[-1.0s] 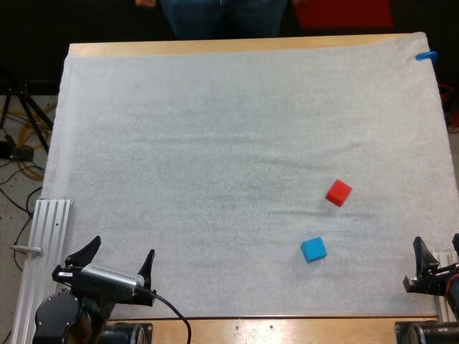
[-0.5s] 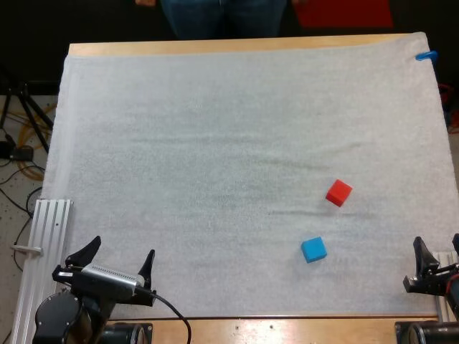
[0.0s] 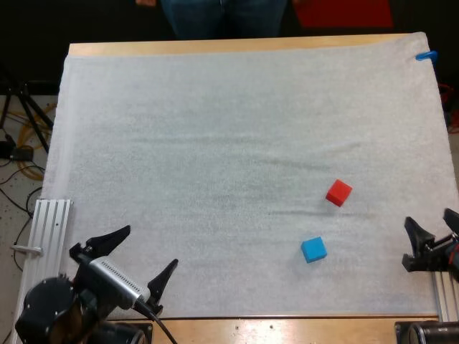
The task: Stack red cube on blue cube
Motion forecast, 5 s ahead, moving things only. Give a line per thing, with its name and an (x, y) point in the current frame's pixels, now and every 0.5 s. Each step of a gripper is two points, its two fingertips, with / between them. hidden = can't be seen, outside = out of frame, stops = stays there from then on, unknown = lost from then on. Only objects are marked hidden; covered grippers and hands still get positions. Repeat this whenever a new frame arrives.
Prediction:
red cube: (339, 193) (339, 193) hidden hidden hidden (339, 193) (347, 186) (337, 203) hidden hidden hidden
robot's left gripper: (130, 232)/(173, 261) (177, 245)/(204, 290) (181, 248)/(206, 295) (181, 249)/(205, 296) (180, 254)/(204, 300) stops
robot's right gripper: (408, 222)/(447, 207) (380, 195)/(412, 171) (346, 182)/(367, 154) (335, 196)/(350, 171) (338, 194)/(354, 172) (339, 196)/(349, 182) (347, 188)/(359, 173) (341, 204)/(354, 189) (320, 243)/(332, 227) (315, 251)/(326, 235) (311, 251)/(325, 232)

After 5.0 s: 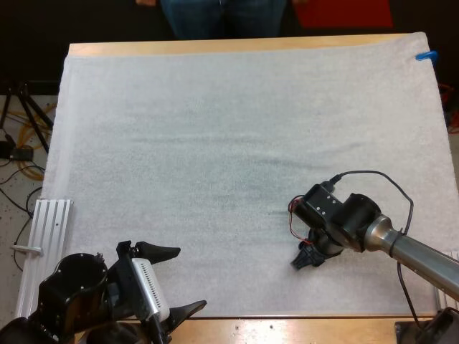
robot's left gripper: (179, 254)/(204, 300) (179, 254)/(204, 300) (182, 233)/(212, 273) (152, 178)/(193, 199) (90, 171)/(143, 184) (73, 218)/(133, 238) (76, 263)/(137, 285) (96, 271)/(149, 292) (110, 242)/(158, 259) stops
robot's right gripper: (311, 251)/(325, 232) (317, 239)/(333, 217) (340, 221)/(360, 199) (394, 173)/(422, 160) (421, 169)/(454, 159) (444, 200)/outside (442, 257)/outside (436, 255)/outside (423, 244)/(458, 237) stops

